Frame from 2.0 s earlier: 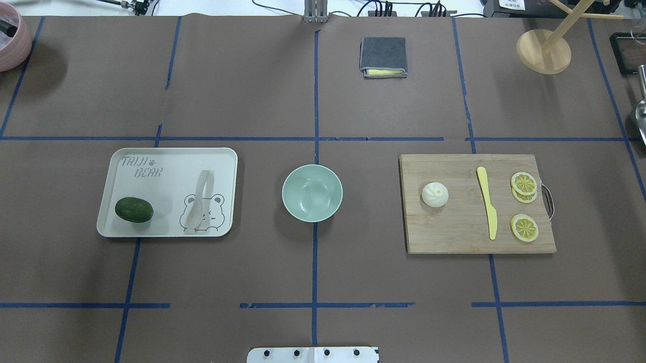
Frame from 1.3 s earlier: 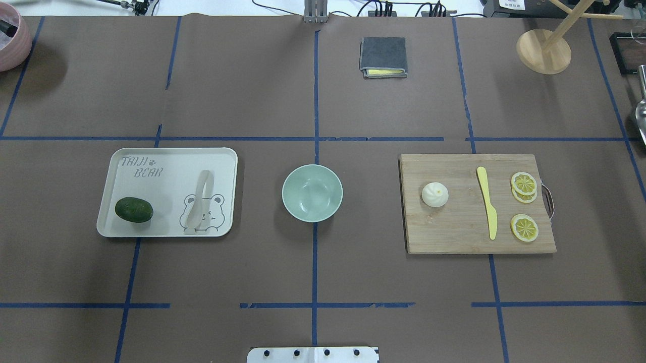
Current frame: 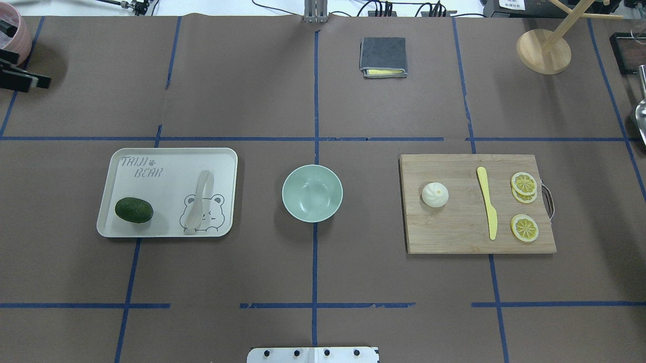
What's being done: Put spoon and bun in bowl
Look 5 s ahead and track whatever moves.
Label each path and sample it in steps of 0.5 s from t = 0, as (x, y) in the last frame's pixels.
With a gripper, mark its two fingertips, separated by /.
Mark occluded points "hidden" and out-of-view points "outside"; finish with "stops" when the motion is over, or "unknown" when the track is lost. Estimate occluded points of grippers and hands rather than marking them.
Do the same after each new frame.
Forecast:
white ceramic spoon: (199, 203) (199, 203) (199, 203) (199, 203) (199, 203) (208, 198) (237, 184) (281, 172) (299, 179) (306, 185) (308, 190)
robot's left gripper: (20, 61)/(49, 83) (128, 118)/(159, 134) (171, 165)/(205, 173) (186, 181)/(214, 185) (194, 182)/(209, 184) (203, 181)/(210, 181) (234, 167)/(241, 166) (271, 157)/(278, 154) (287, 165)/(294, 163) (294, 171)/(301, 169) (284, 174)/(310, 166)

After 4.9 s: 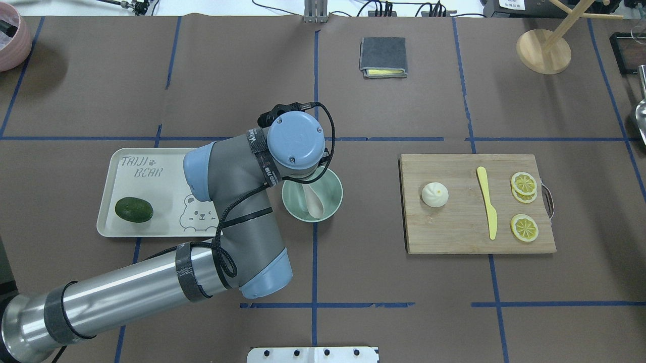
white steamed bun: (435, 195) (435, 195) (435, 195) (435, 195) (435, 195) (435, 195) (435, 195) (435, 195) (436, 195) (437, 195) (420, 192)
robot's left gripper: (288, 174)/(307, 167) (257, 168)/(298, 168) (176, 115)/(216, 130) (39, 61)/(77, 83) outside outside outside outside stops
robot's right gripper: outside outside (602, 114)/(636, 103) (506, 129)/(542, 122) (434, 149)/(475, 143) (413, 174)/(454, 167) (412, 188)/(450, 180) (419, 190)/(449, 183) (427, 192)/(452, 187) (434, 190)/(441, 189) (413, 186)/(417, 185)

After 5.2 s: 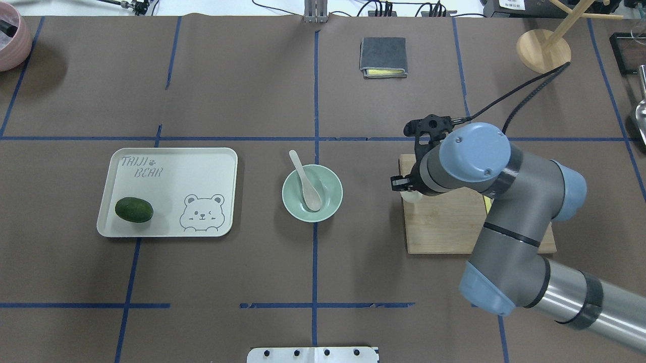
white steamed bun: (412, 191) (358, 194) hidden (313, 207) stops
robot's right gripper: (388, 185)/(392, 185) (320, 190)/(323, 190) (308, 196)/(315, 196) (303, 173)/(340, 173) (386, 136)/(427, 128) (533, 110)/(573, 97) outside outside outside stops

